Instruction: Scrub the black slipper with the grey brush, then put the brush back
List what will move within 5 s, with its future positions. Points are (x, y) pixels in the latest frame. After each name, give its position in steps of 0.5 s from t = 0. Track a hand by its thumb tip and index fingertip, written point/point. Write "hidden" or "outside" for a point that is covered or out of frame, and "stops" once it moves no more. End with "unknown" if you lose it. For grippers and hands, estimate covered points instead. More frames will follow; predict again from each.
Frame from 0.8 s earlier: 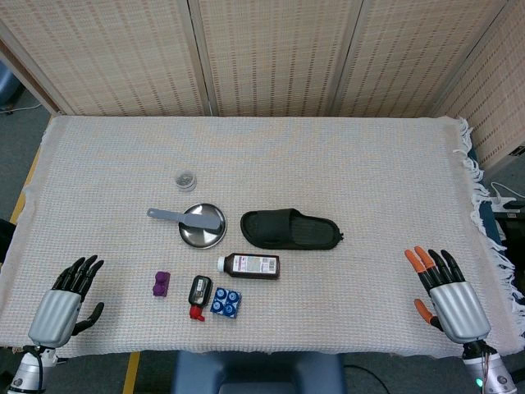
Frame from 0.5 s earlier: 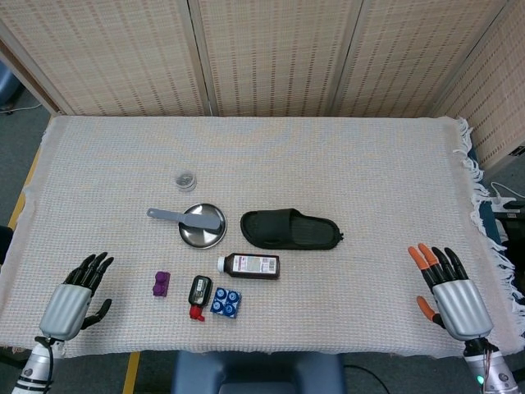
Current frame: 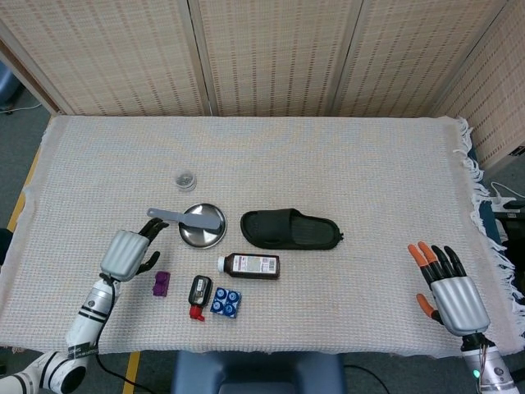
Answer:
grey brush: (187, 218) (187, 218) (187, 218) (187, 218) (185, 224) (194, 225) (210, 227) (232, 228) (236, 225) (236, 223) (250, 227)
left robot hand: (157, 252)/(168, 224) (184, 237)/(194, 212) (190, 235)/(199, 210) (195, 232)/(203, 209) (196, 232)/(203, 211) (204, 234)/(211, 211) (220, 236)/(227, 213) (241, 238)/(249, 215) (245, 235)/(253, 212) (245, 233)/(253, 210) (257, 237)/(265, 215)
right robot hand: (418, 295)/(409, 245) (420, 292)/(412, 243) (420, 292)/(412, 243) (420, 291)/(411, 242) (418, 292)/(409, 243) (373, 276)/(355, 238) (342, 265)/(318, 236) (335, 265)/(311, 237) stops

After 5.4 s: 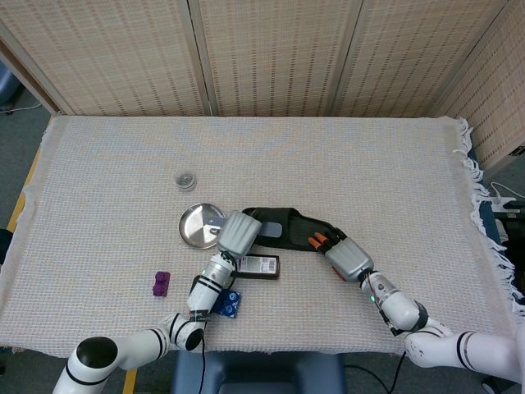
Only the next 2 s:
grey brush: (248, 227) (223, 220) (190, 224) (184, 223) (186, 220)
left robot hand: (256, 237)/(263, 216) (234, 231)/(241, 208) (202, 233)/(208, 210) (197, 235)/(201, 209) (177, 252)/(182, 217)
right robot hand: (332, 266)/(308, 239) (336, 262)/(312, 233) (344, 251)/(319, 216) (348, 251)/(324, 214) (376, 266)/(356, 226)

